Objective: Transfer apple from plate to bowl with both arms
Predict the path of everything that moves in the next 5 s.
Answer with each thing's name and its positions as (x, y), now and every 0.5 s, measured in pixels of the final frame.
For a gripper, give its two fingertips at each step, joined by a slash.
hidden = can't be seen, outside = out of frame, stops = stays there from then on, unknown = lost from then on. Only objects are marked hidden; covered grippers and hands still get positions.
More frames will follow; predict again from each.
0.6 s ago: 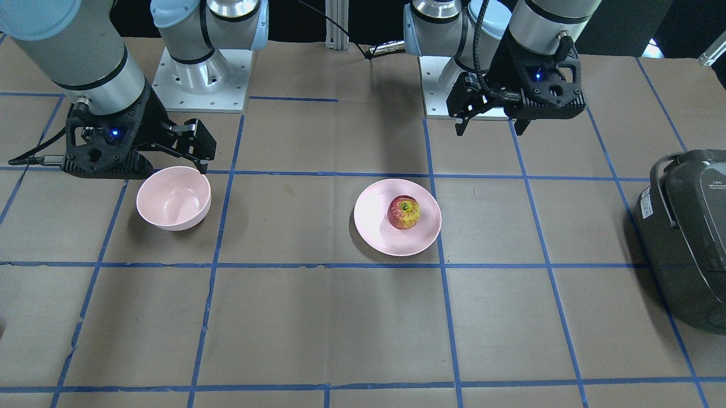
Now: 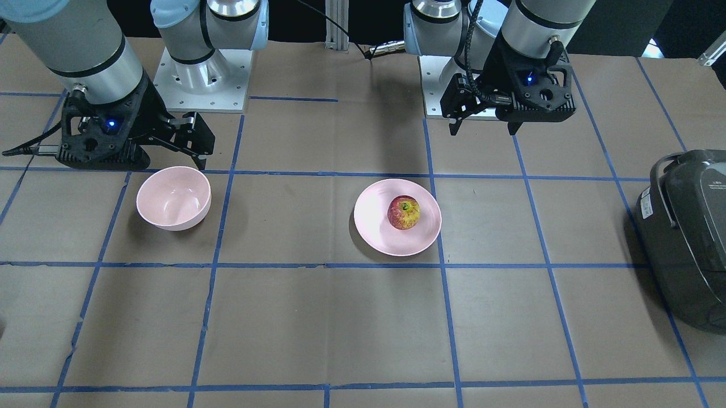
red-yellow apple: (404, 212) (404, 212) (404, 212) (404, 212) (404, 212) (403, 210) (403, 209) (400, 205) (390, 193) hidden hidden
pink bowl: (174, 198) (174, 198) (174, 198) (174, 198) (174, 198) (183, 198) (193, 197) (211, 200) (259, 212) (280, 218) (280, 218)
robot's left gripper: (509, 132)/(456, 132) (483, 159)/(437, 162) (443, 207)/(402, 211) (430, 209)/(391, 211) (425, 214)/(388, 216) (421, 217)/(391, 219) (421, 218)/(390, 221) (414, 197)/(377, 199) (408, 187)/(370, 188) (393, 186)/(356, 189) (338, 195)/(304, 204)
robot's right gripper: (202, 165)/(144, 164) (202, 164)/(144, 163) (190, 170)/(134, 170) (159, 194)/(112, 195) (166, 205)/(125, 209) (165, 203)/(147, 205) (160, 200)/(158, 200) (216, 202)/(214, 202) (253, 214)/(251, 214) (253, 223)/(231, 223) (206, 197)/(156, 195)

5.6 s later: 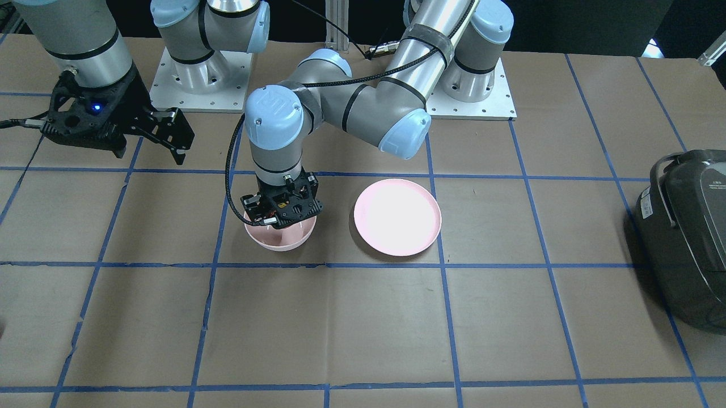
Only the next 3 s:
robot's left gripper: (299, 209)/(269, 220) (296, 212)/(264, 225) (302, 202)/(262, 213) (381, 169)/(332, 174) (470, 145)/(417, 143) (494, 138)/(441, 132) (495, 137)/(441, 132)
robot's right gripper: (180, 161)/(126, 155) (149, 159)/(93, 148) (151, 159)/(95, 149) (163, 158)/(108, 150) (189, 156)/(135, 152) (206, 154)/(151, 152) (215, 151)/(159, 147)

